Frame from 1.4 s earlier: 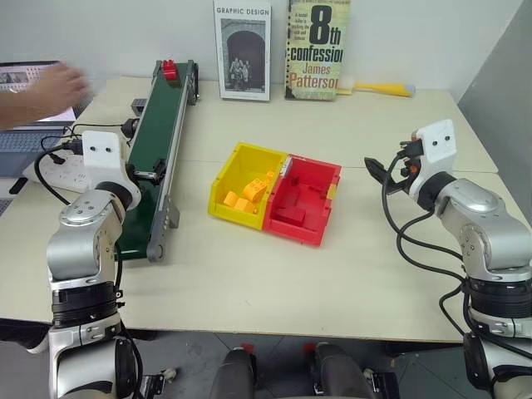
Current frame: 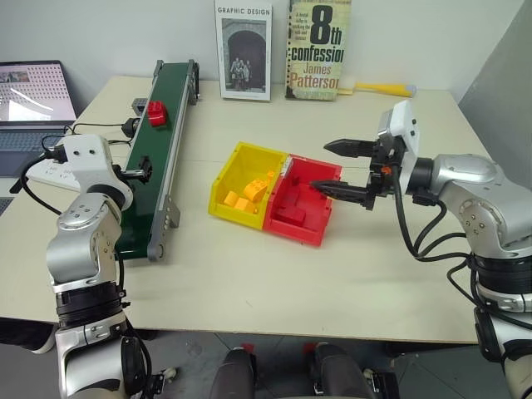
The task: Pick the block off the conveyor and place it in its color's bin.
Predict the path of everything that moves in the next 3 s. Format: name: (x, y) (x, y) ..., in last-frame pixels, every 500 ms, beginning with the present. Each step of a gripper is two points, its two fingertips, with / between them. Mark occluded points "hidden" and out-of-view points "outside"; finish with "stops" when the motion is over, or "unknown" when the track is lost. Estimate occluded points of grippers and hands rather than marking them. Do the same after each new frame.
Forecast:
red toy block: (156, 113) (151, 134) (143, 157) (136, 181) (159, 139) (257, 171) (294, 190)
left gripper: (96, 156)/(146, 157) (104, 160)/(150, 162) (119, 164)/(155, 164) (127, 175)/(148, 175) (150, 135)/(172, 136) (260, 161)/(273, 173) (304, 167)/(315, 185)
right gripper: (323, 147)/(310, 184) (319, 149)/(308, 188) (320, 149)/(308, 189) (321, 143)/(308, 182) (338, 138)/(321, 175) (355, 161)/(335, 195) (362, 170)/(340, 204)

